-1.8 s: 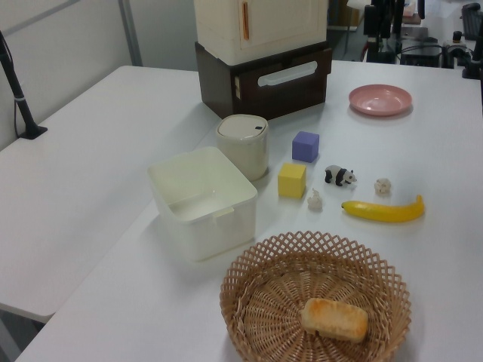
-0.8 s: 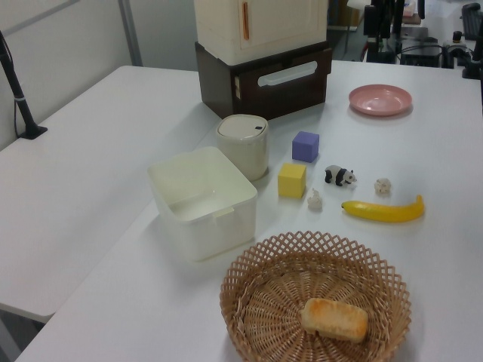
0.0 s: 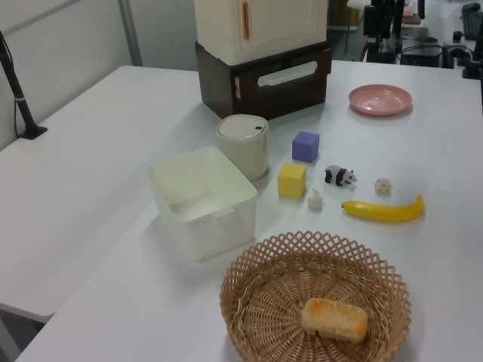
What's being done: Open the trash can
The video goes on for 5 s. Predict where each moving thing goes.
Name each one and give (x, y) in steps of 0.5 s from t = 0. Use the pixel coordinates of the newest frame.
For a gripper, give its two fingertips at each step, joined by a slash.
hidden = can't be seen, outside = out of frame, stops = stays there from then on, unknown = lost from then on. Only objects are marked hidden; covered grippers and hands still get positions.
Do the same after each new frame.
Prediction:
gripper: (386, 39)/(374, 53) (386, 40)/(374, 53) (380, 46)/(371, 61) (375, 55)/(368, 71) (372, 55)/(366, 71) (365, 56)/(357, 71) (362, 66)/(359, 71) (361, 69)/(361, 69) (354, 71)/(354, 71) (324, 76)/(324, 76) (283, 91)/(283, 91)

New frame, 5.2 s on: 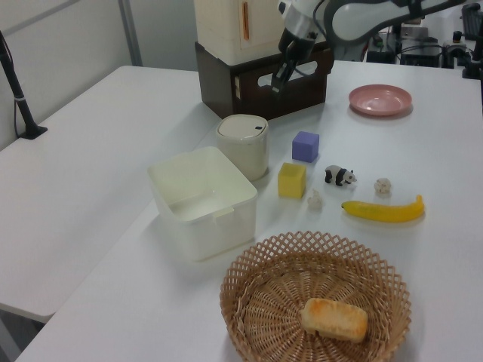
cream trash can lid: (242, 127) (242, 127) (242, 127) (242, 127) (242, 126) (229, 109) stops
gripper: (273, 98)/(273, 98) (255, 109)/(255, 109) (248, 127)/(248, 127) (248, 131)/(248, 131) (248, 128)/(247, 128) (264, 110)/(264, 110) (310, 90)/(310, 90) (356, 67)/(356, 67) (362, 68)/(362, 68) (363, 68)/(362, 69) (366, 60)/(359, 72)

